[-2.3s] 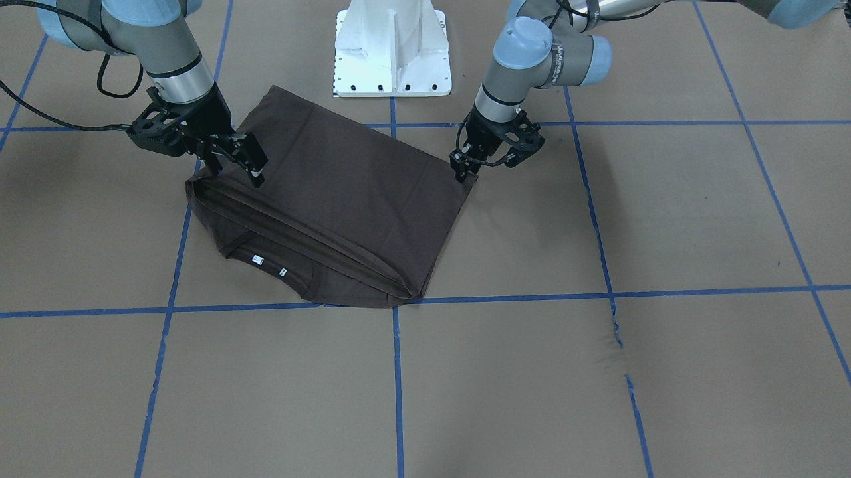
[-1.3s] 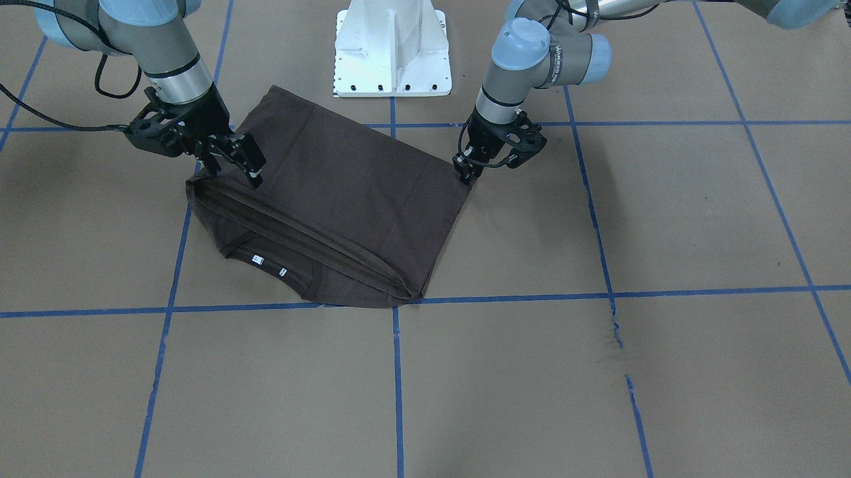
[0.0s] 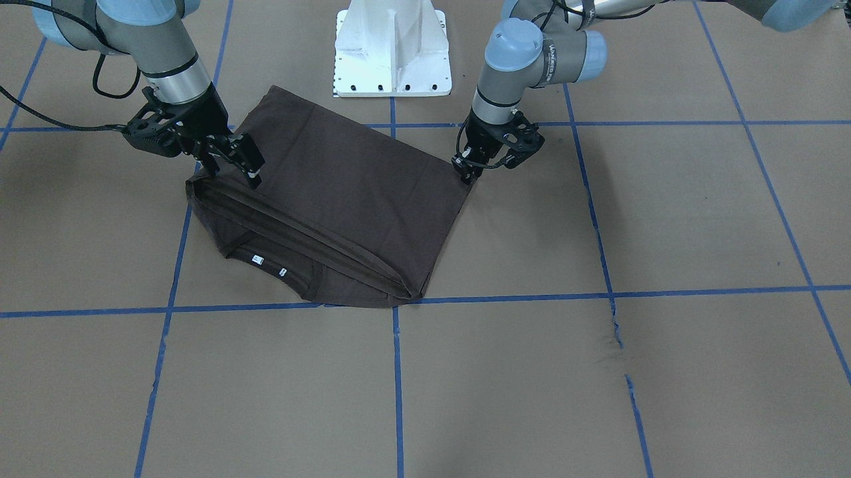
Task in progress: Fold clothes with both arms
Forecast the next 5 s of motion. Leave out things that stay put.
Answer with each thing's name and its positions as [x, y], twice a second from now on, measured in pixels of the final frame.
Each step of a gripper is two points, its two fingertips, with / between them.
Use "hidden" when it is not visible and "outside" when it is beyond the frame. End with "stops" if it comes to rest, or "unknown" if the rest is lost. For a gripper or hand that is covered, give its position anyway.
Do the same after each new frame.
dark brown t-shirt: [334, 204] [334, 204] [335, 204] [341, 206] [369, 214] [385, 243] [401, 273] [414, 295] stops
robot's left gripper: [474, 178]/[465, 184] [477, 178]/[466, 185] [471, 181]/[469, 183] [479, 181]/[478, 181] [512, 227]/[512, 228] [521, 351]/[520, 352] [516, 402]/[513, 403] [531, 374]/[515, 379] [535, 364]/[518, 370] stops
robot's right gripper: [256, 187]/[218, 176] [257, 187]/[218, 176] [257, 187]/[218, 176] [257, 187]/[218, 177] [257, 187]/[218, 176] [267, 185]/[228, 175] [322, 188]/[282, 182] [373, 190]/[331, 188] [374, 180]/[330, 186] [380, 179]/[337, 187] [368, 187]/[325, 195]

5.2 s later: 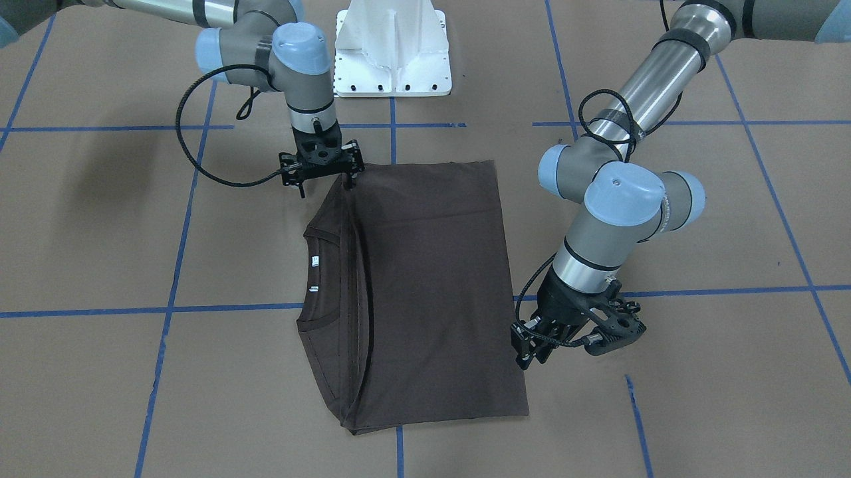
dark brown t-shirt: [414, 295] [414, 295] [414, 295] [414, 295] [414, 295] [414, 295] [413, 294] [409, 288] [406, 281] stops
robot's left gripper: [539, 361]/[523, 367] [537, 359]/[520, 365] [537, 354]/[520, 360] [538, 354]/[521, 359] [537, 353]/[520, 359] [537, 353]/[520, 359] [536, 351]/[519, 356] [510, 271]/[496, 275] [483, 172]/[471, 177] [484, 152]/[472, 159] [482, 150]/[472, 156]
robot's right gripper: [349, 188]/[306, 196] [317, 172]/[272, 180] [354, 166]/[315, 161] [362, 174]/[334, 163] [363, 180]/[337, 169] [351, 181]/[344, 178] [352, 180]/[350, 179] [348, 168]/[346, 167] [343, 158]/[342, 157] stops

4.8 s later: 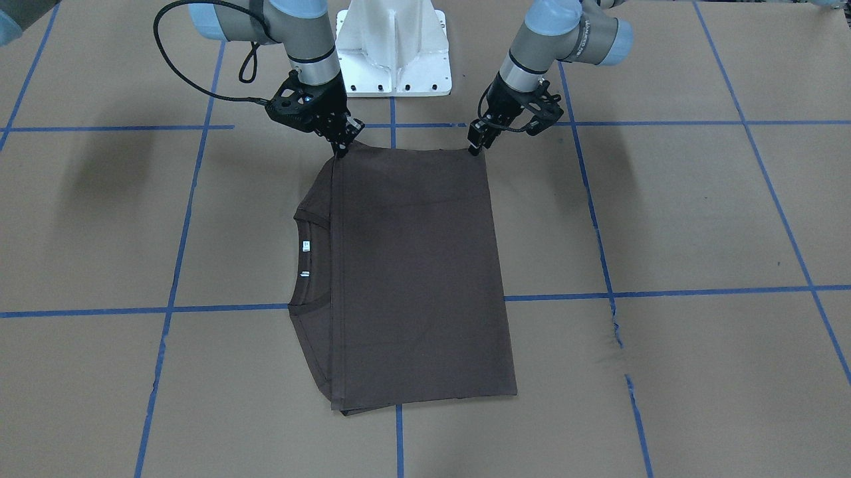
dark brown t-shirt: [404, 278] [404, 278] [404, 278] [404, 278] [404, 278] [404, 278] [404, 276] [402, 272] [399, 264] [384, 226] [383, 246]
robot's left gripper: [483, 149]/[471, 157] [480, 149]/[473, 154] [474, 148]/[474, 148] [477, 149]/[476, 150] [482, 147]/[471, 154] [482, 149]/[472, 155] [478, 151]/[472, 154] [471, 152]/[470, 152] [465, 135]/[464, 135] [455, 104]/[455, 104] [453, 142]/[452, 142]
robot's right gripper: [343, 156]/[340, 155] [342, 156]/[340, 155] [342, 156]/[340, 155] [343, 156]/[340, 155] [342, 156]/[340, 155] [342, 156]/[340, 155] [342, 156]/[340, 155] [342, 156]/[340, 155] [341, 139]/[339, 139] [328, 109]/[326, 109] [321, 148]/[319, 147]

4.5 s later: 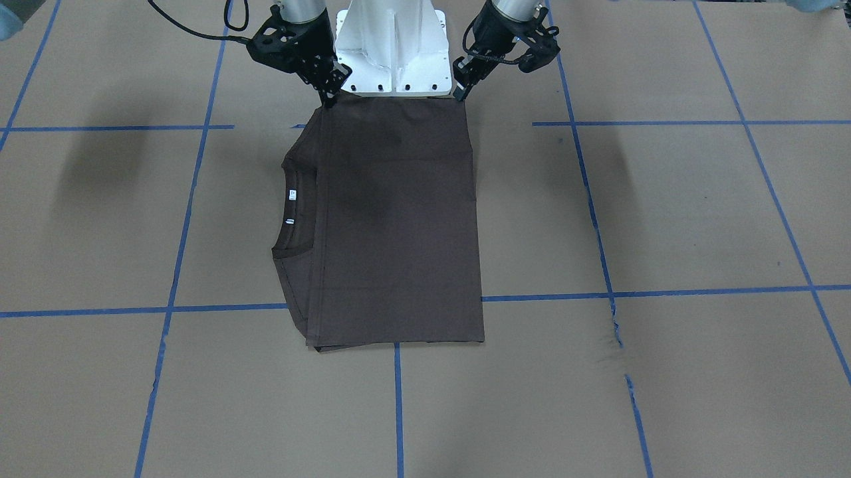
dark brown t-shirt: [384, 226] [383, 246] [382, 266] [382, 274] stops
robot's left gripper: [455, 104]/[455, 104] [453, 142]/[452, 142] [459, 204]/[458, 205] [476, 302]/[475, 303] [541, 313]/[509, 333] [602, 279]/[559, 288] [776, 269]/[720, 260] outside outside outside outside
robot's right gripper: [328, 110]/[326, 109] [321, 148]/[319, 147] [321, 203]/[318, 201] [334, 306]/[324, 299] [312, 376]/[272, 351] [188, 354]/[138, 338] outside outside outside outside outside

